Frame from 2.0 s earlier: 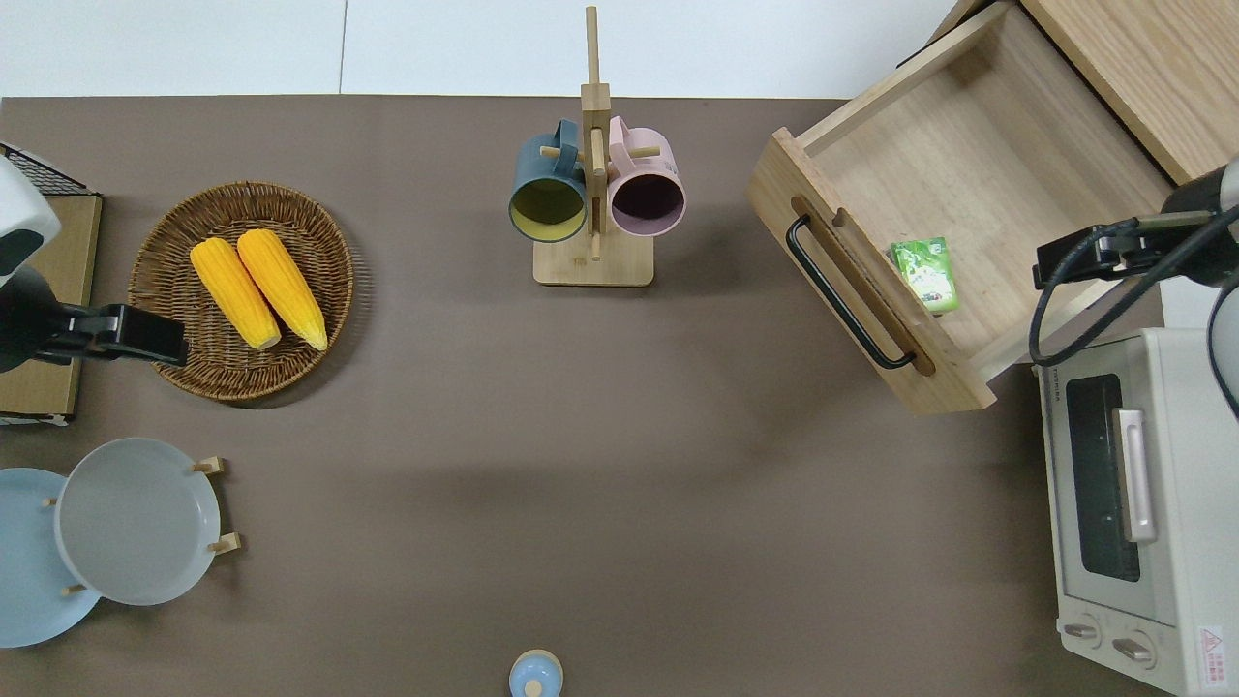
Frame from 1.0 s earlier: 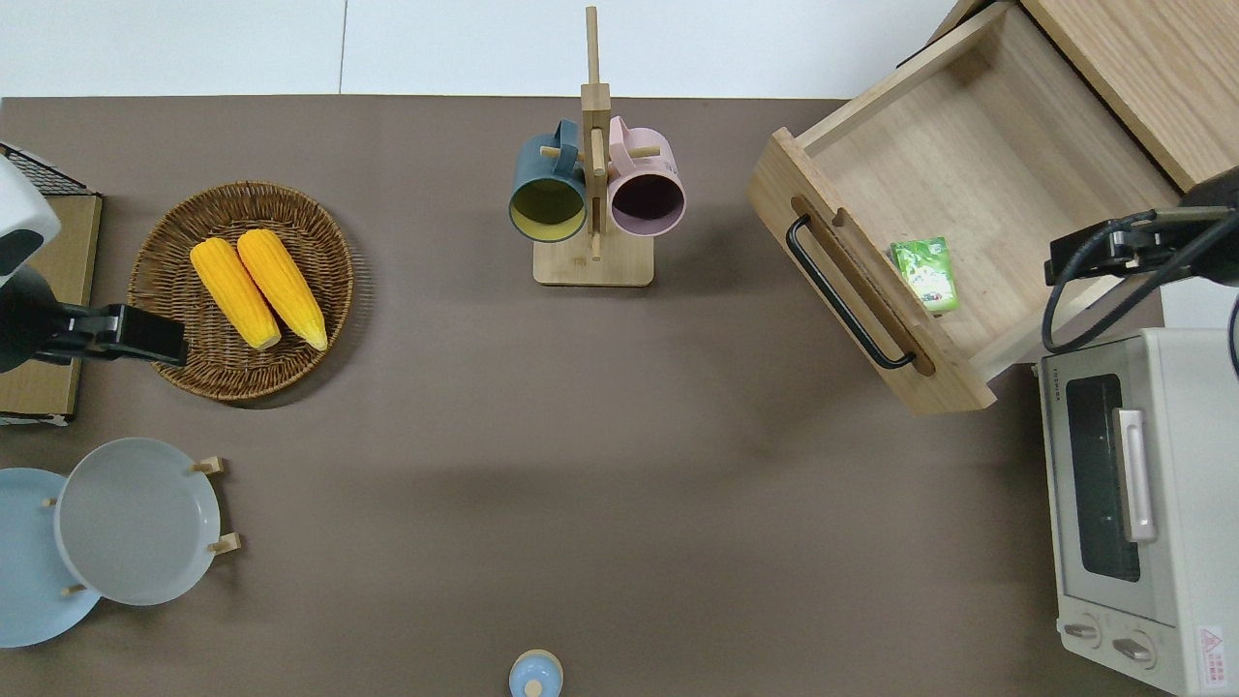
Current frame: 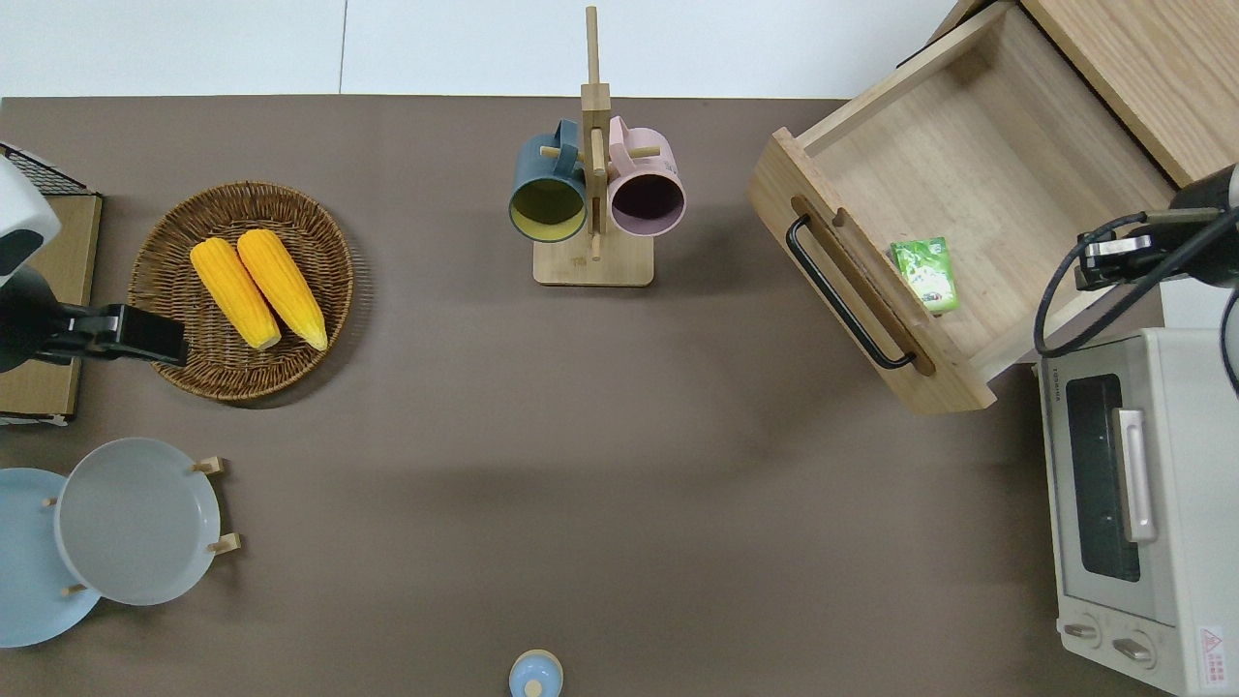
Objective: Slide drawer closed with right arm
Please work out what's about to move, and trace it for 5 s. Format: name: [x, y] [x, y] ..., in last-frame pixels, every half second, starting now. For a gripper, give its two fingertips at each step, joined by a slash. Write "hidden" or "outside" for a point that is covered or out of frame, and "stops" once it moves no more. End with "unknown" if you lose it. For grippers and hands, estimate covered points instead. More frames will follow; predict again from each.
wooden drawer with black handle: [974, 209] [974, 209] [974, 209] [974, 209] [974, 209] [974, 209] [974, 209] [974, 209] [980, 205] [1011, 182] [1060, 148]
right gripper: [1078, 250]/[1076, 283] [1083, 266]/[1080, 300] [1078, 307]/[1070, 340] [933, 341]/[928, 370] [813, 324]/[813, 355] [803, 311]/[806, 338] [808, 300]/[817, 321] [818, 288]/[830, 306] [843, 277]/[855, 294] [878, 256]/[889, 273] [927, 222]/[939, 239]

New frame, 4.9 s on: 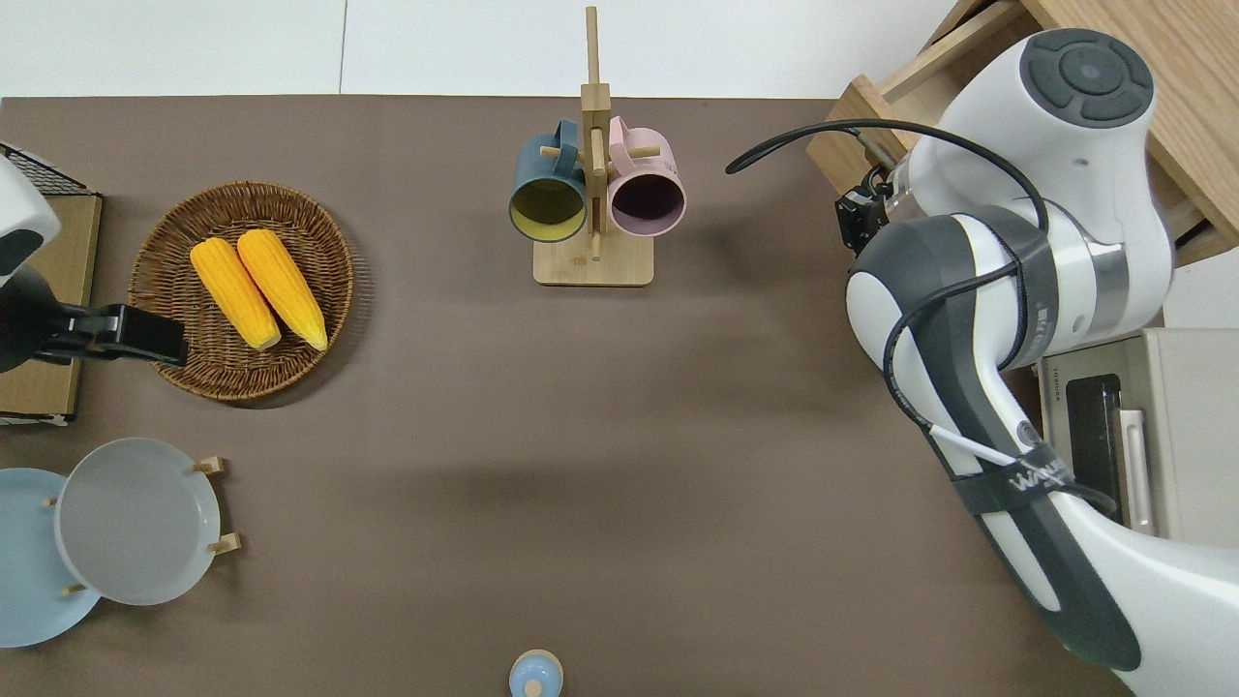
wooden drawer with black handle: [1053, 153] [1106, 116] [1146, 87] [1169, 71] stops
right gripper: [920, 227]/[931, 244] [975, 192]/[986, 209] [1018, 163]/[1030, 180] [1043, 148]/[1055, 166] [1035, 153]/[1047, 171] [1011, 167]/[1023, 186] [987, 182]/[999, 201] [945, 230]/[951, 258] [949, 281]/[953, 312] [987, 308]/[989, 339] [960, 304]/[962, 337]

